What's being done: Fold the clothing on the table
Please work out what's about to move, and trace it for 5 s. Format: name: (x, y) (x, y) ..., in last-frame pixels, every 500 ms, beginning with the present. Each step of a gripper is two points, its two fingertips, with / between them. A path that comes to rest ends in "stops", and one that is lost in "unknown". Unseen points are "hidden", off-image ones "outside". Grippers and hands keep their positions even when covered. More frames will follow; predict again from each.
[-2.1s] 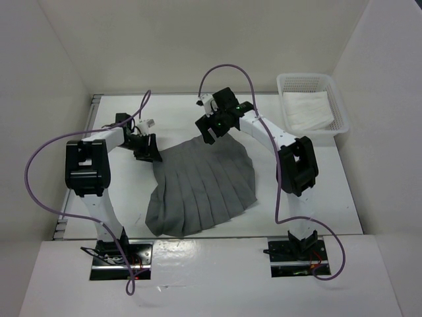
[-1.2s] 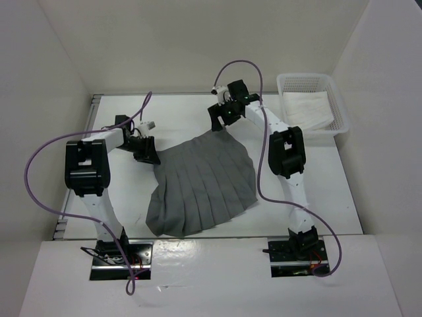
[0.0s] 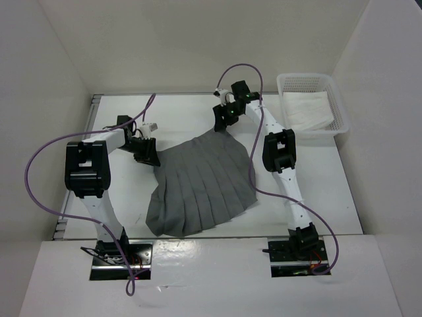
grey pleated skirt: (200, 184) (200, 187) (197, 153) (206, 128) (198, 154) (196, 162) (196, 161) stops
robot's left gripper: (156, 165)/(160, 165) (158, 166)/(158, 166) (153, 108)/(153, 108) (150, 104)/(150, 104) (136, 114)/(136, 114) (156, 143)/(156, 143) (160, 123)/(160, 123) (140, 108)/(159, 111) (128, 131)/(148, 134) (118, 150)/(138, 153) (114, 153)/(136, 156)
robot's right gripper: (215, 131)/(221, 127) (215, 134)/(216, 133) (226, 101)/(226, 100) (242, 105)/(243, 104) (254, 108)/(255, 106) (239, 132)/(239, 132) (235, 118)/(236, 117) (236, 101)/(255, 95) (200, 146)/(215, 133) (191, 136)/(209, 130) (190, 137)/(208, 132)

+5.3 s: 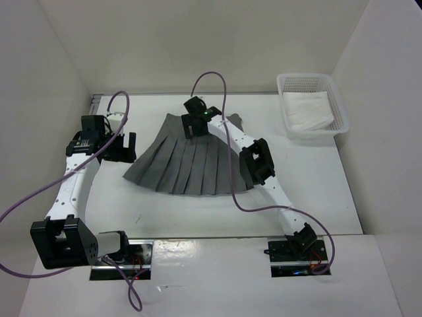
grey pleated skirt: (195, 158) (201, 172) (194, 191) (197, 195) stops
robot's left gripper: (114, 154)/(135, 157) (112, 154)/(134, 157) (112, 155)/(133, 157) (115, 154)/(136, 157) (139, 147)/(152, 148) (158, 148)/(167, 149) (162, 146)/(167, 146) (163, 148)/(166, 148) (164, 148)/(164, 148) (164, 152)/(164, 152) (162, 154)/(162, 154)
robot's right gripper: (191, 137)/(210, 134) (200, 152)/(218, 147) (190, 169)/(207, 159) (192, 176)/(207, 162) (239, 128)/(249, 123) (249, 141)/(260, 137) (249, 143)/(259, 138) (248, 144)/(257, 140) (245, 146)/(253, 143) (236, 155)/(243, 153) (242, 143)/(248, 143)

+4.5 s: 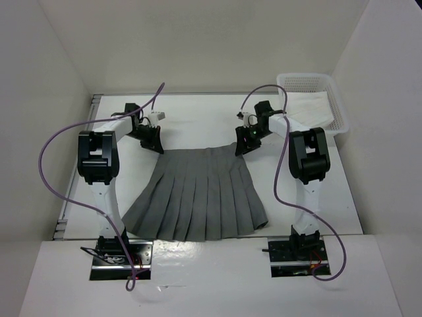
grey pleated skirt: (198, 196) (198, 197) (198, 197) (198, 197) (196, 181) (199, 166) (201, 161) (200, 161) (202, 163) (202, 164) (202, 170)
robot's left gripper: (164, 152)/(164, 152) (162, 154)/(162, 154) (163, 154)/(163, 154) (163, 154)/(163, 154) (164, 135)/(164, 135) (167, 121)/(167, 121) (166, 119)/(166, 119) (161, 115)/(161, 115) (160, 126)/(160, 126) (158, 124)/(158, 124) (156, 132)/(156, 132)
robot's right gripper: (236, 154)/(243, 153) (241, 144)/(247, 143) (234, 145)/(240, 145) (232, 148)/(234, 148) (235, 140)/(236, 140) (239, 121)/(240, 121) (235, 114)/(236, 113) (242, 119)/(243, 118) (243, 116)/(244, 116) (244, 118)/(245, 118) (245, 129)/(246, 128)

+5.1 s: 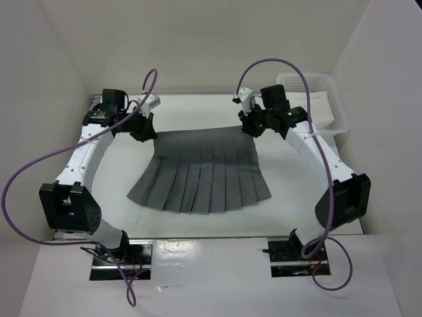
grey pleated skirt: (202, 172) (199, 189) (203, 197) (208, 205) (209, 205) (209, 203) (208, 193) (205, 168) (203, 155) stops
robot's left gripper: (156, 136)/(156, 136) (151, 153)/(151, 153) (137, 171)/(138, 171) (130, 163)/(132, 165) (110, 143)/(132, 148) (97, 146)/(121, 146) (94, 146)/(118, 146) (94, 146)/(118, 146) (109, 147)/(130, 148) (144, 129)/(157, 135) (154, 132)/(163, 139)
robot's right gripper: (245, 130)/(246, 129) (240, 157)/(240, 156) (247, 198)/(248, 191) (240, 201)/(244, 181) (221, 208)/(229, 191) (216, 213)/(227, 197) (217, 204)/(227, 187) (216, 166)/(225, 148) (206, 146)/(217, 129) (252, 138)/(268, 124) (265, 142)/(283, 131)

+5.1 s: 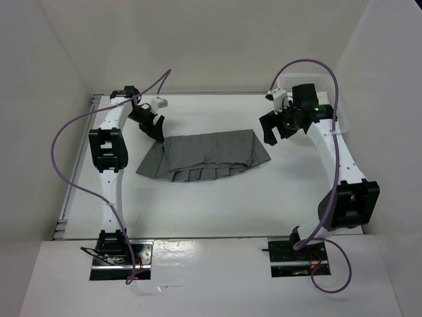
grey pleated skirt: (203, 155) (204, 155) (207, 157) (206, 159) (201, 161) (199, 162) stops
robot's left gripper: (156, 135)/(163, 141) (161, 143)/(167, 148) (171, 150)/(171, 150) (167, 156)/(167, 156) (162, 160)/(162, 160) (159, 161)/(159, 161) (158, 163)/(158, 163) stops
robot's right gripper: (265, 141)/(283, 130) (264, 139)/(282, 129) (264, 143)/(281, 133) (261, 146)/(278, 138) (250, 153)/(265, 149) (248, 153)/(262, 150) (248, 153)/(263, 151) (243, 150)/(255, 149) (240, 152)/(250, 151) (238, 155)/(245, 154) (240, 157)/(244, 156)

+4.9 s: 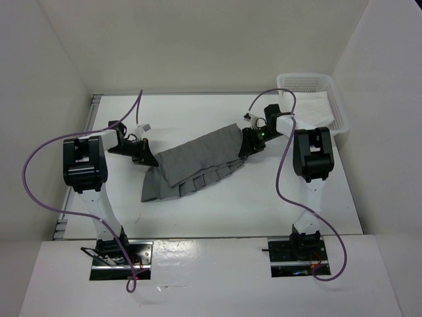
grey pleated skirt: (196, 163) (196, 163) (193, 159) (187, 161) (185, 162) (182, 164) (179, 165) (177, 166) stops
robot's left gripper: (158, 165)/(158, 165) (158, 165)/(158, 165) (159, 155)/(159, 155) (161, 160)/(161, 160) (161, 161)/(161, 161) (161, 161)/(161, 161) (161, 161)/(161, 161) (161, 161)/(161, 161) (161, 161)/(161, 161) (161, 161)/(161, 161) (136, 156)/(143, 155)
robot's right gripper: (239, 156)/(244, 156) (243, 154)/(245, 154) (231, 143)/(232, 142) (217, 142)/(218, 141) (202, 139)/(203, 137) (185, 151)/(187, 149) (177, 160)/(178, 158) (170, 168)/(170, 166) (158, 173)/(164, 160) (157, 174)/(163, 160) (175, 161)/(182, 148)

